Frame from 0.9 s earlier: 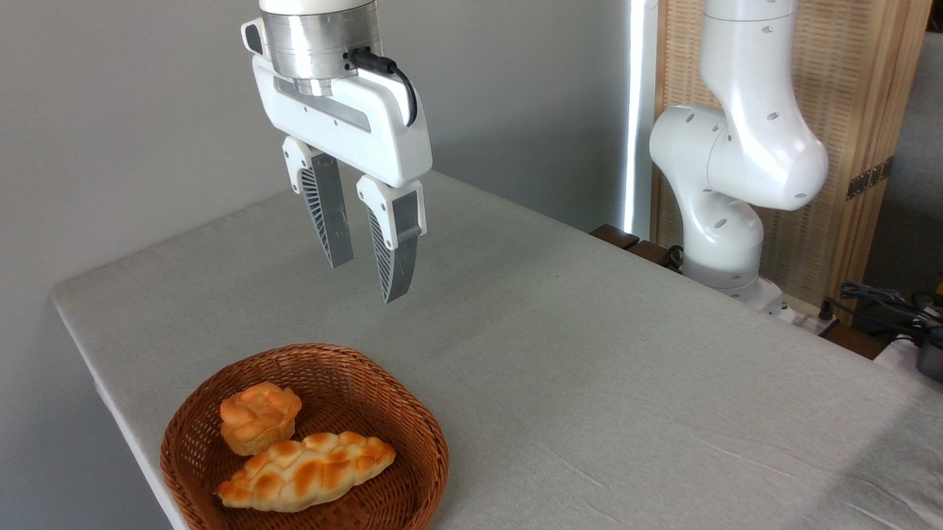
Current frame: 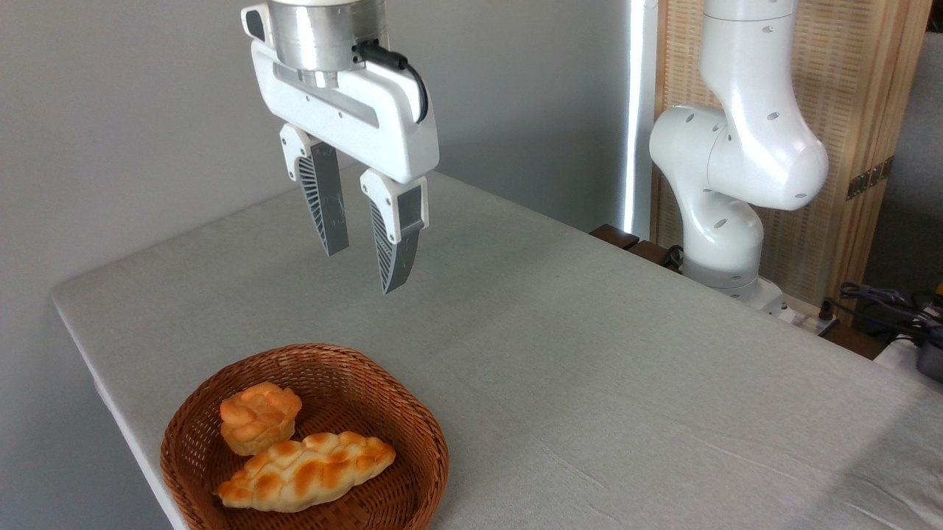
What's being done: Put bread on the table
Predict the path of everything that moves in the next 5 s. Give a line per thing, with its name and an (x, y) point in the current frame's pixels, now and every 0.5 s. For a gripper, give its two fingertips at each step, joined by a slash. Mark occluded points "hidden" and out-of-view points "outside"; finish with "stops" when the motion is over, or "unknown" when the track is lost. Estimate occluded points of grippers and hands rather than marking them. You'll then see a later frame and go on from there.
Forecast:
long braided bread loaf: (305, 471) (305, 471) (305, 471) (304, 471) (302, 469) (290, 463) (308, 430) (417, 385) (501, 379) (520, 390) (525, 392)
robot gripper: (336, 253)/(393, 292) (316, 317)/(364, 361) (323, 403)/(356, 454) (326, 444)/(354, 489) (330, 454)/(346, 480) (318, 455)/(328, 468) (335, 413)/(345, 423) (441, 361)/(455, 369) (519, 355)/(536, 363) (525, 357)/(561, 378) (501, 336)/(558, 371)

